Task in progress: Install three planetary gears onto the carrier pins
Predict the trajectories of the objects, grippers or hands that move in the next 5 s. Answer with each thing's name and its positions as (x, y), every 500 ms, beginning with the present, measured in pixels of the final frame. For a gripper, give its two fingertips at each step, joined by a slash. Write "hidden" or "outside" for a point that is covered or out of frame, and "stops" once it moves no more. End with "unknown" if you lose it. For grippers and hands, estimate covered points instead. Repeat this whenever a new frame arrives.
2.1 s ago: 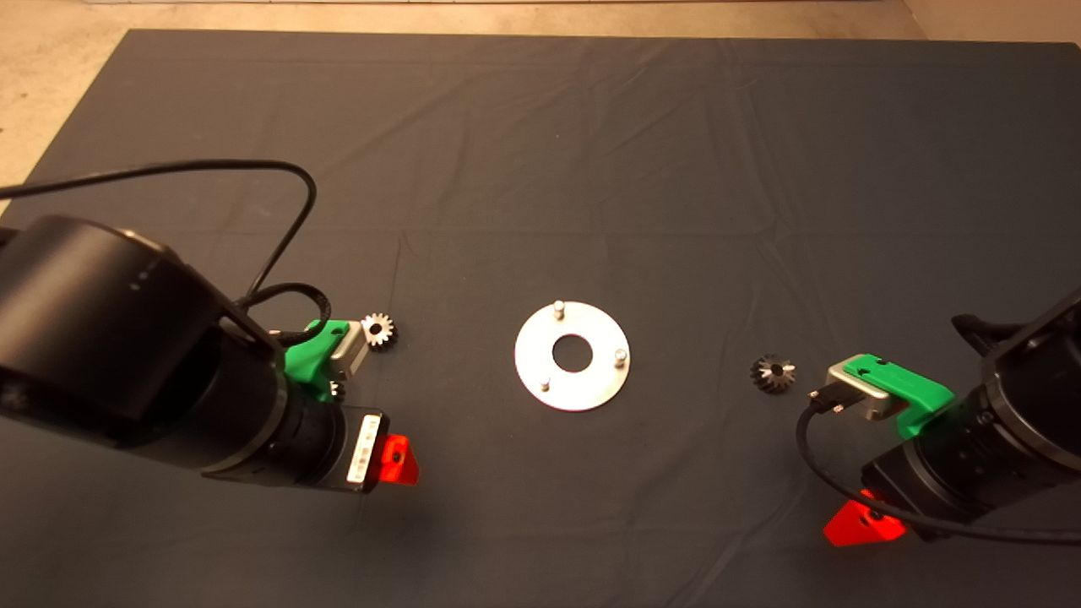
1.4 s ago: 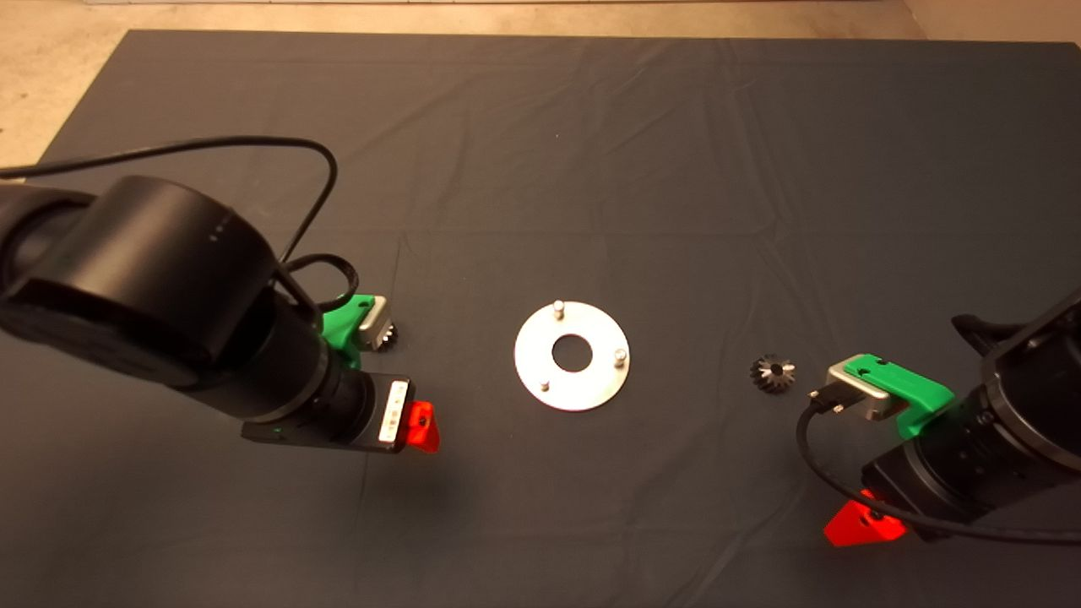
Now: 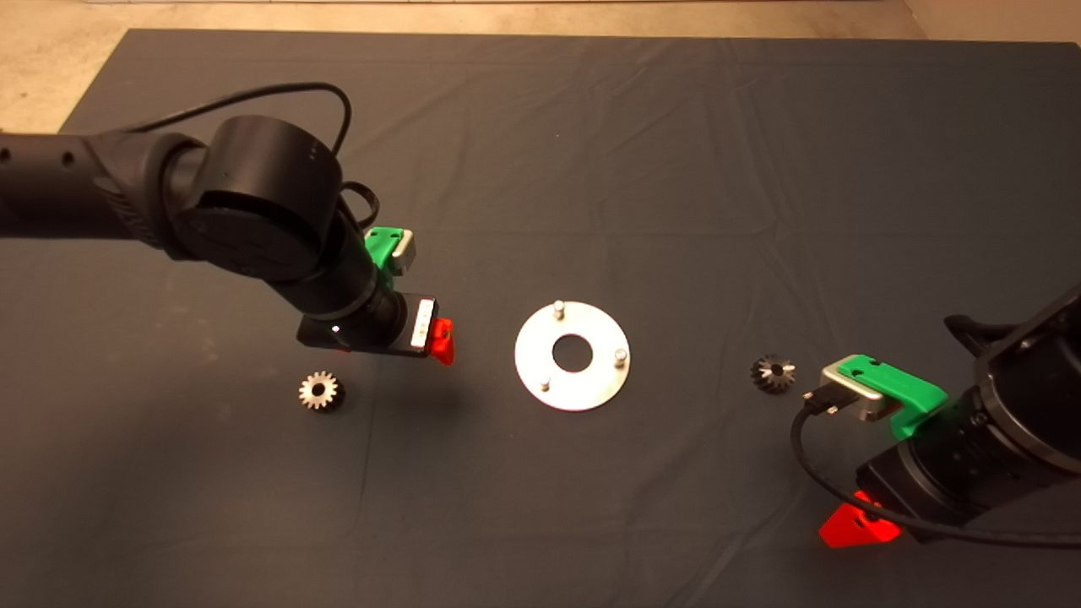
robot's left gripper: (355, 353)/(442, 357) (347, 335)/(429, 340) (332, 319)/(410, 325) (327, 327)/(403, 334) (324, 336)/(398, 343) (335, 339)/(407, 346) (347, 340)/(415, 345) (344, 335)/(404, 340) (348, 337)/(400, 341) (356, 338)/(401, 341) (362, 337)/(400, 340)

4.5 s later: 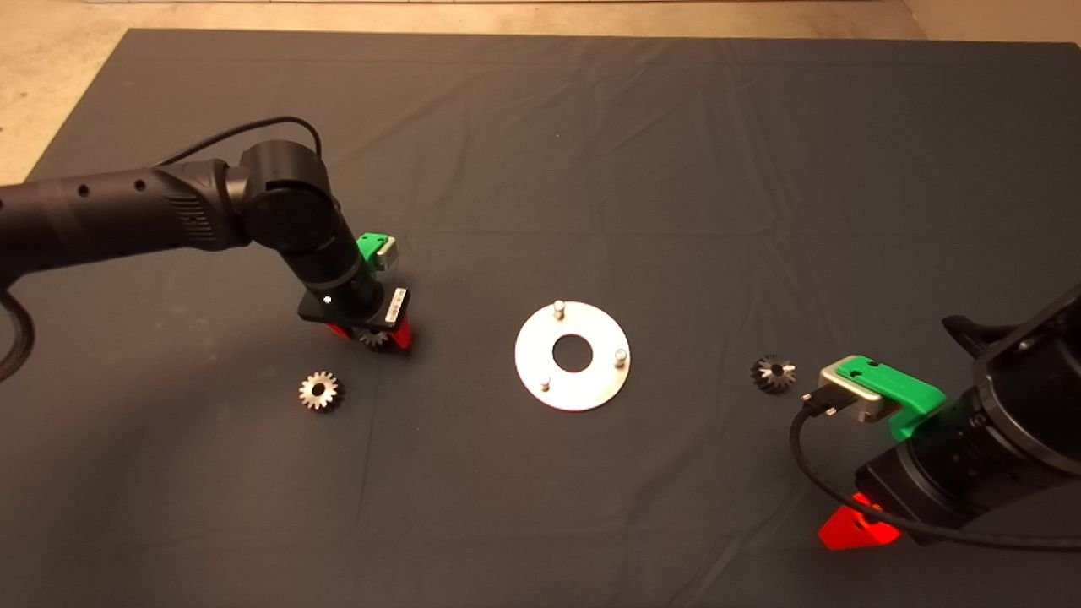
silver spur gear: (377, 333) (377, 333) (376, 333) (375, 333) (383, 326) (413, 300) (462, 287) (520, 281) (539, 284) stops
robot's left gripper: (355, 338)/(401, 341) (362, 337)/(401, 340) (366, 337)/(396, 340) (366, 337)/(392, 339) (371, 339)/(396, 341) (419, 305)/(443, 309) (458, 287)/(482, 291) (509, 284)/(533, 289) (533, 287)/(558, 291) stops
robot's right gripper: (831, 537)/(907, 491) (831, 537)/(907, 491) (832, 537)/(907, 491) (832, 537)/(907, 491) (832, 537)/(908, 491) (845, 532)/(922, 490) (878, 524)/(958, 485) (890, 526)/(970, 488) stops

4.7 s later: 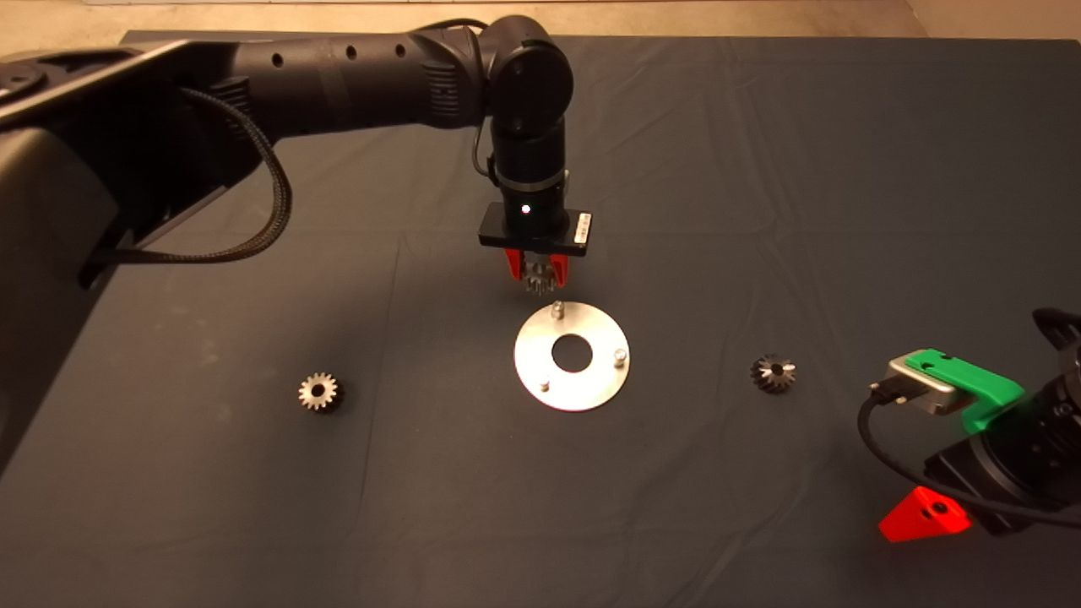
silver spur gear: (540, 277) (545, 281) (549, 285) (565, 306) (578, 338) (563, 349) (547, 361) (538, 371) (550, 376) (562, 381) (559, 381)
robot's left gripper: (532, 281)/(557, 283) (537, 290)/(563, 291) (541, 291)/(567, 293) (562, 304)/(587, 309) (571, 339)/(597, 348) (532, 358)/(558, 364) (521, 361)/(549, 364) (524, 369)/(551, 371) (530, 386)/(556, 389) (551, 381)/(577, 385) (536, 375)/(562, 380)

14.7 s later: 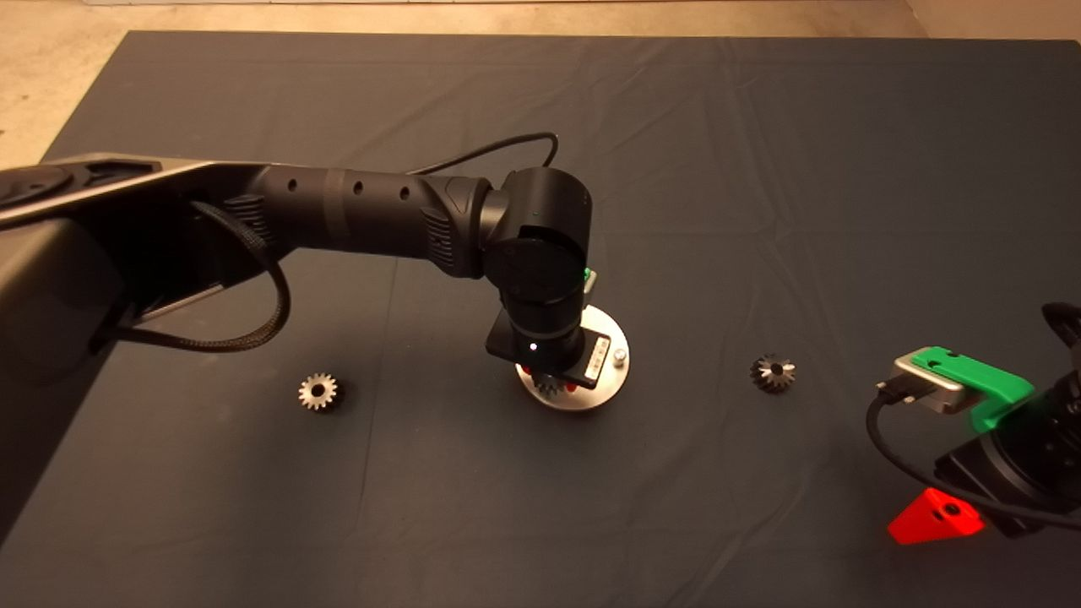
robot's left gripper: (542, 376)/(566, 384) (540, 376)/(564, 384) (539, 379)/(563, 387) (533, 379)/(557, 388) (530, 378)/(554, 387) (538, 378)/(562, 388) (547, 378)/(572, 389) (541, 377)/(572, 389) (511, 376)/(553, 390) (357, 344)/(413, 351) (314, 349)/(384, 355)

